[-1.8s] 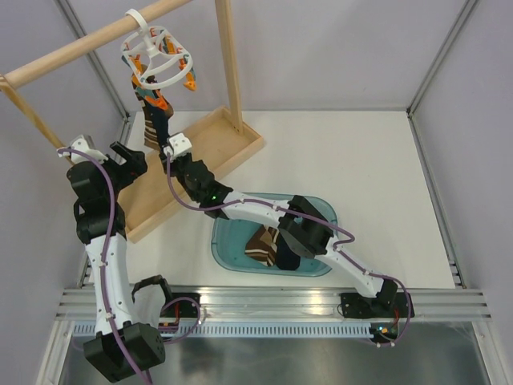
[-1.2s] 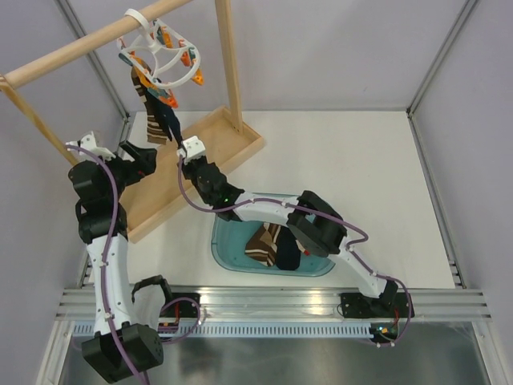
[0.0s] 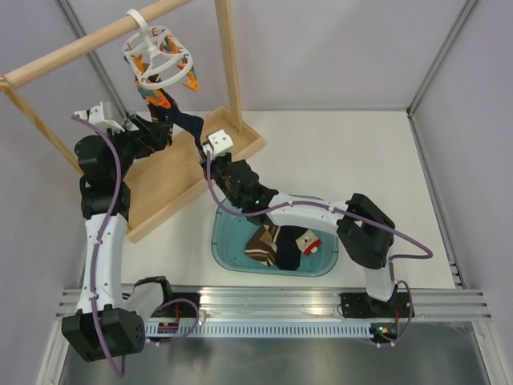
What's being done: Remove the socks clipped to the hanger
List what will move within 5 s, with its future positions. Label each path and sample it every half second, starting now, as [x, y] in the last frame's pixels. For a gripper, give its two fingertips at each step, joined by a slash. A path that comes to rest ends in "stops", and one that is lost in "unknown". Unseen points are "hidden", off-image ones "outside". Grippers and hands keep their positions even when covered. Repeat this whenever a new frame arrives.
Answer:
navy Santa sock: [187, 124] [187, 125] [186, 126] [187, 129] [187, 130] [187, 132] [200, 158] [202, 164] [222, 163] [279, 171] [285, 194]
black sock: [157, 107] [153, 113] [155, 117] [156, 119] [159, 118] [157, 125] [159, 111] [163, 121] [157, 117] [160, 116] [161, 114]
brown striped sock: [161, 106] [152, 113] [153, 115] [151, 117] [156, 116] [149, 126] [165, 111] [158, 121] [154, 117] [159, 114] [163, 111]
robot's left gripper: [145, 129]/[167, 122] [138, 121]/[161, 111] [136, 110]/[158, 100] [137, 98]/[158, 90] [140, 85]/[159, 77] [146, 77]/[158, 73] [152, 74]/[156, 73] [147, 80]/[165, 74] [141, 108]/[164, 103] [146, 140]/[171, 136] [150, 146]/[175, 143]
robot's right gripper: [200, 147]/[200, 147] [199, 149]/[199, 148] [200, 148]/[200, 148] [200, 151]/[200, 151] [200, 154]/[201, 154] [200, 154]/[201, 154] [201, 156]/[201, 155] [204, 160]/[204, 160] [223, 160]/[224, 159] [286, 164]/[286, 164] [281, 200]/[282, 200]

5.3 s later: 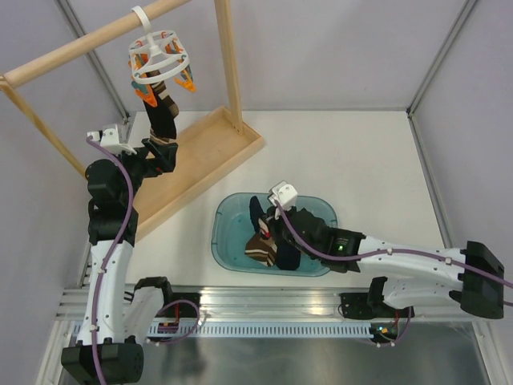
navy Santa sock: [259, 218] [246, 234] [241, 241] stops
robot's left gripper: [149, 146]/[175, 143] [149, 147]/[175, 143] [148, 148]/[174, 144] [136, 156]/[161, 147] [119, 162]/[142, 149] [122, 162]/[144, 149] [124, 160]/[146, 147] [128, 156]/[149, 145] [130, 154]/[151, 144] [139, 141]/[158, 135] [134, 111]/[134, 111]
robot's right gripper: [261, 216]/[262, 216] [239, 241]/[258, 226] [243, 230]/[267, 213] [231, 192]/[255, 177] [178, 139]/[201, 126] [163, 130]/[183, 116] [158, 129]/[177, 113] [165, 139]/[174, 131] [170, 132]/[170, 132] [190, 156]/[190, 156] [215, 149]/[215, 149]

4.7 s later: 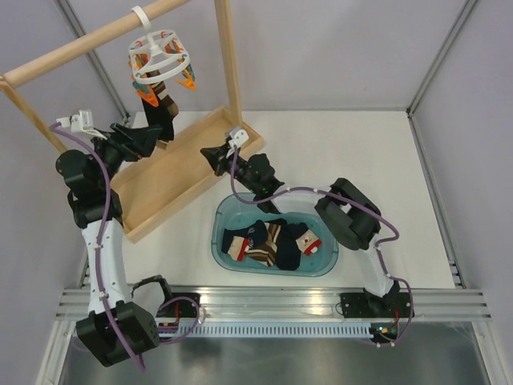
white clip hanger: [160, 59] [160, 59] [164, 57] [171, 51] [158, 51] [161, 52] stops
brown striped sock: [163, 111] [163, 111] [162, 114] [154, 123] [140, 112] [148, 123] [148, 121] [149, 125] [152, 117] [150, 122] [154, 120]
robot's left gripper: [140, 128]/[158, 125] [123, 105]/[123, 105] [145, 64]/[145, 64] [192, 54]/[192, 54] [234, 42]/[234, 42] [289, 80]/[292, 82] [164, 125]/[199, 126] [127, 137]/[156, 128] [139, 122]/[166, 115] [150, 117]/[168, 112] [160, 111]/[160, 111]
robot's right gripper: [202, 150]/[202, 150] [227, 160]/[227, 160] [244, 180]/[244, 180] [257, 189]/[257, 189] [269, 192]/[269, 192] [274, 192]/[274, 192] [249, 183]/[251, 181] [240, 187]/[242, 185] [243, 195]/[245, 193] [238, 201]/[240, 199] [239, 202]/[241, 200]

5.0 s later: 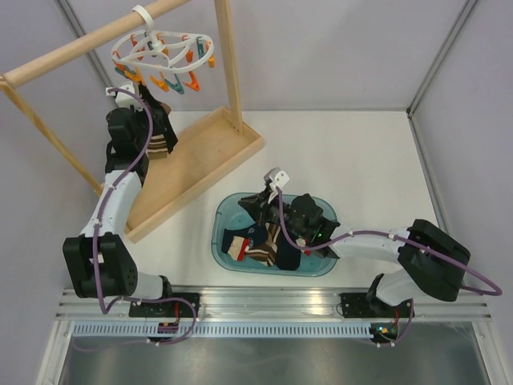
black sock: [160, 120] [159, 123] [164, 134] [165, 139] [166, 142] [171, 144] [169, 146] [169, 143] [170, 140] [175, 139] [176, 136]
brown striped sock: [154, 120] [149, 122] [152, 125] [154, 128] [153, 128] [154, 134] stops
robot's left gripper: [160, 111]/[160, 111] [158, 113]/[158, 113] [167, 131]/[167, 131] [166, 133]/[166, 133] [168, 135]/[168, 135] [174, 137]/[174, 137] [173, 139]/[173, 139] [174, 139]/[174, 139] [173, 140]/[176, 141] [146, 142]/[175, 141] [135, 108]/[164, 101]
robot's right gripper: [239, 202]/[240, 200] [238, 196]/[240, 194] [218, 155]/[221, 152] [184, 129]/[189, 124] [155, 119]/[162, 108] [162, 128]/[170, 118] [166, 125]/[176, 113] [152, 129]/[162, 117] [155, 124]/[155, 124] stops

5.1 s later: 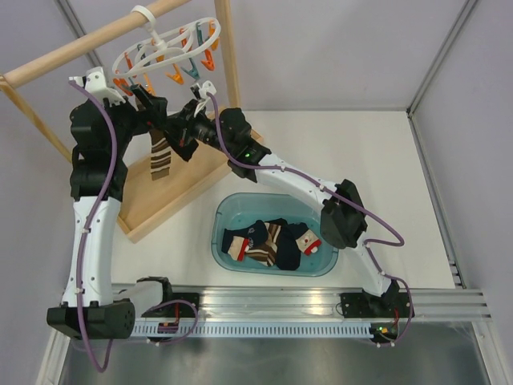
black sock: [176, 136] [175, 144] [173, 151] [177, 160] [196, 167] [233, 182] [279, 208] [309, 226] [308, 230] stops
brown striped sock: [157, 135] [159, 135] [159, 135] [159, 134] [153, 130] [148, 125] [149, 123] [149, 122] stops
robot's left gripper: [135, 107]/[164, 99] [137, 94]/[163, 84] [149, 83]/[155, 81] [140, 87]/[164, 77] [139, 108]/[165, 97] [135, 142]/[164, 134] [147, 155]/[174, 149] [148, 154]/[175, 149] [148, 155]/[175, 149] [141, 148]/[167, 138] [142, 132]/[159, 125]
robot's right gripper: [157, 122]/[157, 122] [157, 126]/[157, 126] [158, 129]/[158, 129] [161, 137]/[161, 137] [181, 151]/[181, 151] [233, 169]/[233, 169] [292, 185]/[292, 185] [293, 219]/[316, 213] [295, 221]/[321, 215] [277, 215]/[302, 207] [264, 212]/[286, 202]

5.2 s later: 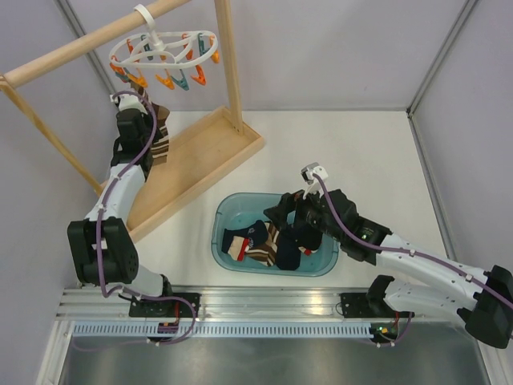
brown striped sock: [155, 124] [158, 124] [166, 130] [174, 134] [179, 137] [183, 140] [184, 136] [187, 135] [189, 137] [192, 139] [193, 140]
robot's left gripper: [148, 127]/[156, 124] [158, 121]/[158, 121] [164, 119]/[164, 119] [177, 130]/[177, 130] [187, 137]/[187, 137] [191, 139]/[191, 139] [174, 143]/[200, 138] [147, 149]/[177, 142] [141, 137]/[170, 129] [128, 118]/[155, 106] [127, 108]/[151, 96]
robot's right gripper: [265, 210]/[287, 200] [259, 210]/[281, 199] [211, 172]/[232, 157] [178, 165]/[198, 147] [174, 159]/[196, 141] [193, 155]/[196, 153] [195, 149]/[195, 149] [196, 142]/[196, 142] [198, 148]/[198, 148] [199, 152]/[199, 152] [199, 155]/[199, 155]

